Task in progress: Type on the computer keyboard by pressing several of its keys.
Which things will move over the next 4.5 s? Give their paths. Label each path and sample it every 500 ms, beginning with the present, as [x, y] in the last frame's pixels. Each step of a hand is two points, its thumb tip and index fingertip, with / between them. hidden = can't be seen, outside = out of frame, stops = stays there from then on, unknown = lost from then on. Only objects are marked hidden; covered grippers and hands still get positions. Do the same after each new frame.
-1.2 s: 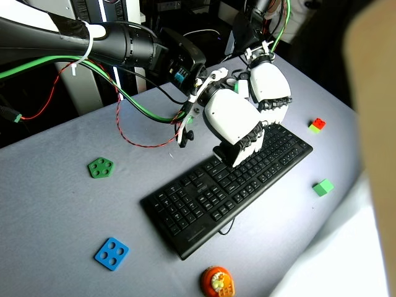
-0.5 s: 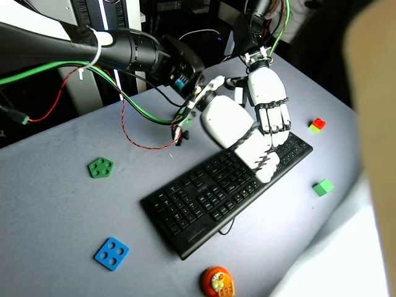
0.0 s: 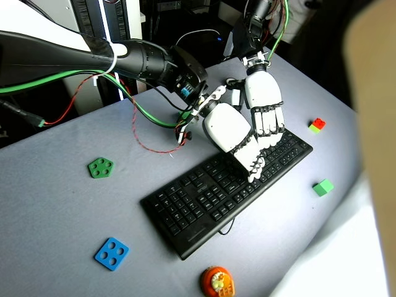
left white robot hand: [246, 144]/[262, 164] [246, 143]/[260, 163] [246, 144]/[262, 163] [247, 146]/[263, 167] [249, 144]/[270, 166] [254, 134]/[281, 154] [256, 127]/[285, 145] [255, 126]/[283, 143] [250, 121]/[275, 139] [244, 115]/[265, 134]
right white robot hand: [236, 118]/[261, 149] [236, 118]/[260, 153] [236, 118]/[261, 152] [236, 118]/[261, 152] [240, 117]/[266, 152] [241, 130]/[271, 155] [243, 140]/[272, 159] [248, 143]/[273, 162] [252, 139]/[277, 158] [256, 134]/[281, 152]

